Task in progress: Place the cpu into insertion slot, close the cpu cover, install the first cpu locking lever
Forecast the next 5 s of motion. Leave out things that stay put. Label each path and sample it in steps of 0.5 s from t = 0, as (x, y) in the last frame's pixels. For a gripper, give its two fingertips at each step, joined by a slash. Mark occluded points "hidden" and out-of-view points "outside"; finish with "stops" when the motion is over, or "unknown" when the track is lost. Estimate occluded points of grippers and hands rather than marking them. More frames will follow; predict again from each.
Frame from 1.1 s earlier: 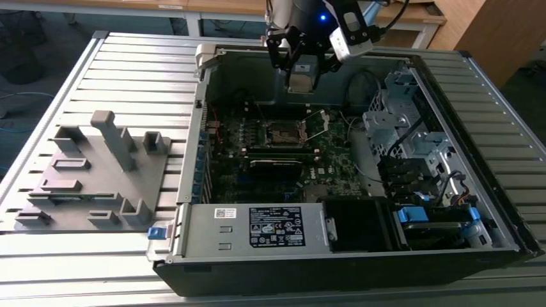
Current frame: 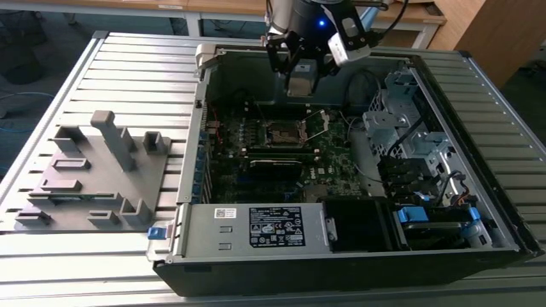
square silver CPU: (299, 87) (299, 90) (298, 94) (297, 97) (296, 101) (295, 104) (294, 108) (293, 111) (292, 113) stops
gripper: (311, 90)/(288, 89) (311, 92)/(288, 92) (310, 96)/(287, 96) (309, 100)/(286, 100) (307, 103)/(285, 103) (306, 107)/(285, 107) (305, 110)/(284, 110) (305, 113)/(283, 113) (304, 114)/(283, 114) stops

